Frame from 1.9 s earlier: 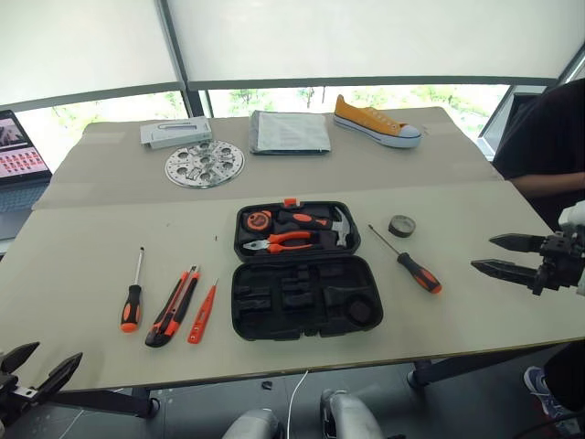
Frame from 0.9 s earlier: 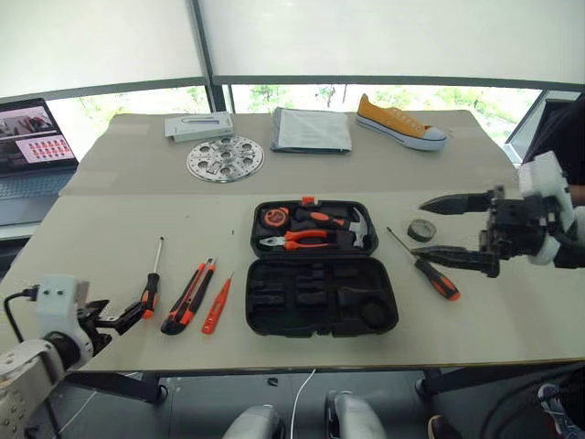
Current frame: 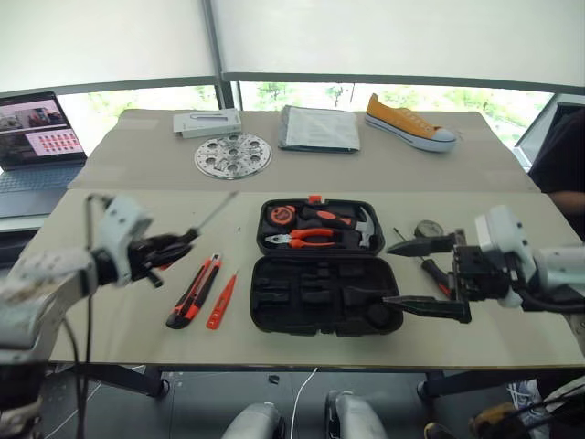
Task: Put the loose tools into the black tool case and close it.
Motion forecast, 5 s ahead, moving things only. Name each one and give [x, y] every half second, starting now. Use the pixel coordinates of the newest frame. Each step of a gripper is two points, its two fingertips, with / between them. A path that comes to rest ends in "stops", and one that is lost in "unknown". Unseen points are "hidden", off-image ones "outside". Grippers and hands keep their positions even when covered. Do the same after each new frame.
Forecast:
black tool case: [324, 268] [316, 267] [316, 266] [313, 261] [313, 261] [311, 261] [309, 261] [309, 261] [303, 261] stops
black and orange flathead screwdriver: [187, 238] [297, 265] [298, 266] [294, 258] [294, 261] [292, 261] [289, 261] [290, 261] [283, 262] stops
black and orange Phillips screwdriver: [435, 272] [425, 265] [427, 266] [429, 267] [428, 268] [427, 267] [423, 266] [424, 267] [413, 226] [380, 235] [343, 258]
orange voltage tester pen: [222, 302] [215, 306] [216, 304] [217, 304] [217, 304] [216, 305] [213, 305] [213, 306] [207, 309] stops
orange and black utility knife: [194, 293] [184, 299] [187, 297] [188, 296] [189, 296] [186, 297] [183, 299] [184, 299] [177, 302] stops
black tape roll: [429, 231] [417, 226] [420, 228] [421, 228] [421, 229] [419, 228] [415, 227] [416, 228] [409, 226] stops
left gripper: [187, 236]/[193, 246] [285, 262]/[285, 270] [287, 263]/[287, 271] [286, 254]/[286, 262] [295, 250]/[293, 260] [286, 238]/[289, 249] [271, 229]/[271, 263] [267, 239]/[264, 282] [242, 255]/[239, 299] stops
right gripper: [386, 251]/[382, 301] [410, 255]/[396, 302] [411, 248]/[395, 294] [398, 251]/[384, 295] [396, 251]/[381, 293] [412, 249]/[393, 289] [454, 263]/[426, 286] [448, 271]/[425, 281] [435, 232]/[421, 245] [400, 238]/[392, 252] [359, 258]/[357, 272]

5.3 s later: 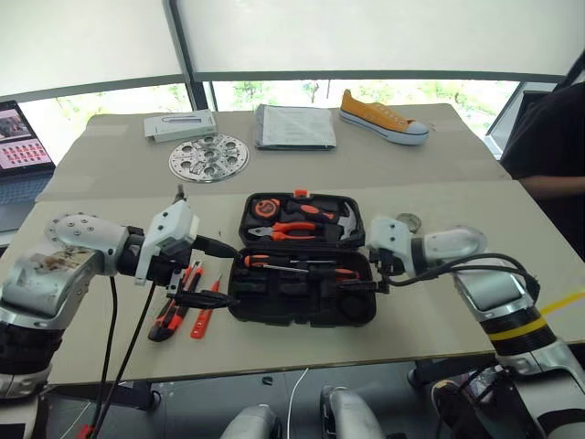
black tool case: [302, 261] [300, 261] [297, 262] [294, 262] [291, 262] [286, 262] [289, 262] [293, 262] [300, 261] stops
black and orange flathead screwdriver: [282, 262] [280, 262] [277, 263] [275, 263] [271, 263] [267, 263] [270, 263] [274, 263] [282, 262] stops
black and orange Phillips screwdriver: [320, 273] [317, 273] [314, 274] [312, 274] [308, 274] [304, 273] [308, 273] [312, 273] [319, 273] stops
orange voltage tester pen: [206, 309] [204, 310] [202, 311] [200, 312] [198, 313] [195, 315] [197, 313] [200, 312] [207, 308] stops
orange and black utility knife: [175, 303] [174, 304] [172, 305] [170, 306] [167, 308] [165, 310] [167, 308] [169, 307] [178, 301] [183, 299] [184, 298]
black tape roll: [408, 224] [405, 224] [401, 225] [397, 225] [394, 224] [391, 223] [395, 224] [400, 224] [408, 227] stops
left gripper: [243, 256]/[240, 302] [242, 257]/[240, 302] [241, 259]/[240, 303] [240, 261]/[239, 304] [242, 259]/[242, 302] [243, 257]/[244, 300] [226, 263]/[235, 302] [208, 269]/[227, 304] [167, 301]/[199, 323] [180, 303]/[214, 316] [200, 306]/[225, 314]
right gripper: [335, 270]/[335, 284] [324, 267]/[323, 278] [314, 268]/[313, 277] [303, 269]/[303, 276] [300, 268]/[299, 275] [295, 267]/[293, 274] [302, 247]/[300, 259] [309, 227]/[306, 244] [333, 248]/[338, 296] [334, 255]/[336, 308] [337, 258]/[334, 311]

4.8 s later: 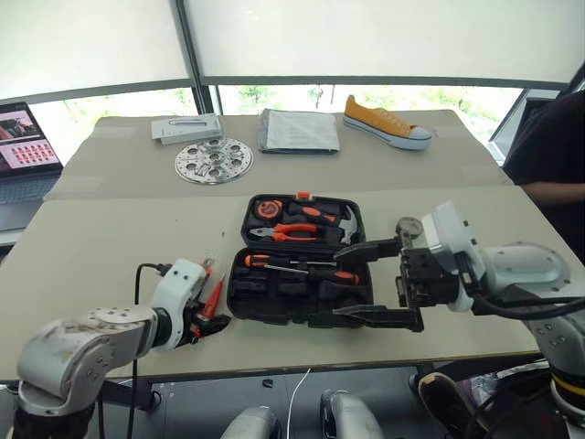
orange voltage tester pen: [209, 307] [210, 304] [203, 260] [239, 270] [268, 279] stops
left gripper: [197, 308]/[231, 317] [205, 303]/[215, 310] [197, 255]/[202, 266] [230, 266]/[232, 275] [257, 274]/[257, 284] [268, 246]/[266, 291] [259, 256]/[259, 263] [259, 271]/[259, 277] [255, 270]/[255, 275] [249, 264]/[248, 269] [255, 267]/[254, 271]
right gripper: [334, 257]/[332, 312] [341, 259]/[338, 311] [355, 280]/[353, 333] [355, 279]/[351, 331] [356, 278]/[349, 329] [354, 277]/[347, 327] stops

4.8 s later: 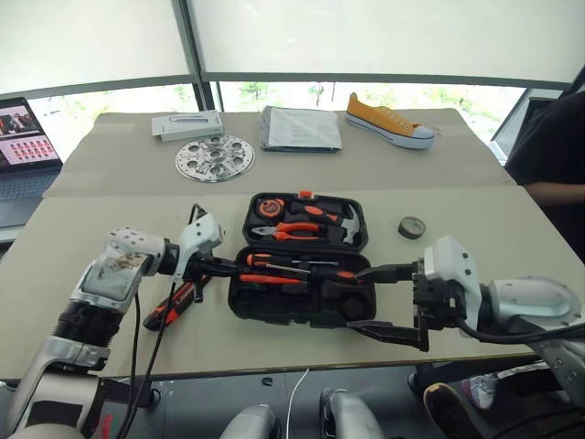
orange and black utility knife: [180, 296] [180, 296] [180, 297] [179, 298] [177, 298] [179, 295] [196, 275] [247, 271] [286, 293] [286, 299] [286, 301]
left gripper: [251, 268]/[250, 273] [261, 265]/[260, 270] [265, 268]/[264, 272] [243, 269]/[245, 279] [144, 292]/[165, 323] [159, 291]/[178, 314] [184, 271]/[198, 291] [231, 264]/[235, 287] [268, 282]/[266, 304] [264, 279]/[264, 313] [271, 284]/[269, 303]
right gripper: [354, 275]/[346, 324] [353, 275]/[344, 323] [353, 275]/[343, 323] [350, 270]/[342, 318] [336, 263]/[336, 312] [331, 267]/[331, 318] [336, 275]/[336, 328] [352, 287]/[349, 340] [358, 288]/[350, 339] [360, 283]/[349, 332] [358, 285]/[348, 334]

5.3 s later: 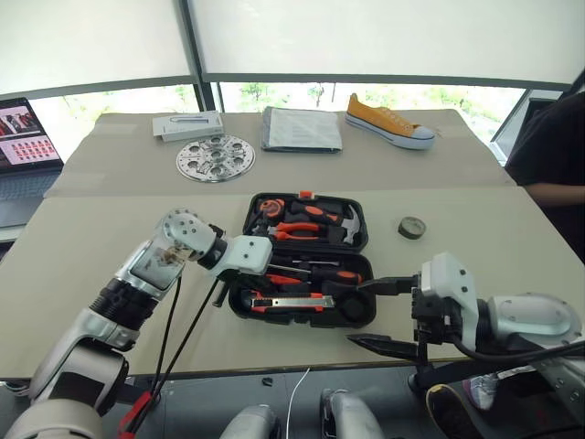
black tape roll: [411, 228] [408, 228] [408, 228] [408, 228] [405, 225] [405, 226] [391, 246] [371, 279] [355, 305] stops
left gripper: [277, 287]/[273, 294] [268, 288]/[264, 294] [270, 268]/[268, 281] [272, 242]/[272, 263] [260, 231]/[260, 272] [257, 229]/[259, 271] [258, 235]/[258, 281] [263, 247]/[258, 296] [260, 254]/[255, 301] [235, 249]/[237, 274] [231, 273]/[230, 278]
right gripper: [356, 287]/[346, 337] [355, 285]/[345, 335] [385, 275]/[370, 318] [422, 263]/[401, 298] [431, 219]/[407, 243] [405, 217]/[391, 234] [388, 237]/[381, 253] [367, 270]/[364, 290] [355, 290]/[353, 313] [373, 265]/[367, 287] [380, 272]/[380, 277]

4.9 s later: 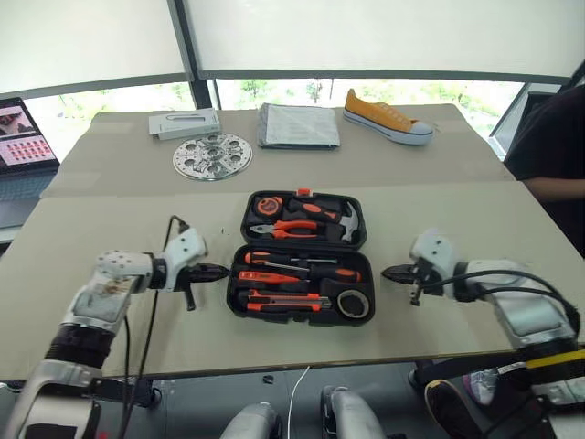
black tool case: [302, 259] [307, 270] [306, 282] [305, 282] [303, 277] [298, 266] [293, 254] [294, 254] [295, 253] [300, 221] [302, 246]
black and orange flathead screwdriver: [283, 259] [286, 271] [285, 283] [284, 283] [281, 280] [278, 274] [274, 267] [275, 268] [275, 267] [282, 242] [282, 249]
black and orange Phillips screwdriver: [321, 272] [326, 283] [326, 295] [325, 295] [322, 293] [317, 286] [312, 280] [313, 278] [314, 275] [321, 247] [316, 256]
orange voltage tester pen: [270, 277] [273, 292] [272, 304] [271, 304] [268, 301] [264, 294] [261, 286] [261, 286] [262, 284] [273, 262] [270, 266]
orange and black utility knife: [283, 301] [289, 317] [288, 331] [287, 331] [283, 328] [278, 319] [273, 311] [276, 309] [279, 306] [290, 283] [284, 286]
black tape roll: [353, 305] [361, 317] [363, 333] [361, 332] [357, 328] [351, 320] [344, 313] [347, 310] [350, 305] [356, 273] [350, 284]
left gripper: [229, 270]/[229, 274] [232, 288]/[231, 294] [233, 275]/[235, 280] [244, 235]/[248, 240] [246, 229]/[246, 235] [239, 219]/[238, 225] [232, 209]/[231, 215] [232, 211]/[231, 217] [231, 212]/[230, 218] [228, 196]/[228, 202] [229, 219]/[229, 226]
right gripper: [382, 271]/[382, 275] [380, 288]/[380, 293] [387, 276]/[380, 284] [379, 231]/[368, 241] [364, 227]/[363, 233] [367, 215]/[367, 220] [370, 203]/[370, 208] [368, 209]/[366, 214] [360, 214]/[358, 219] [366, 178]/[365, 184] [371, 219]/[370, 226]

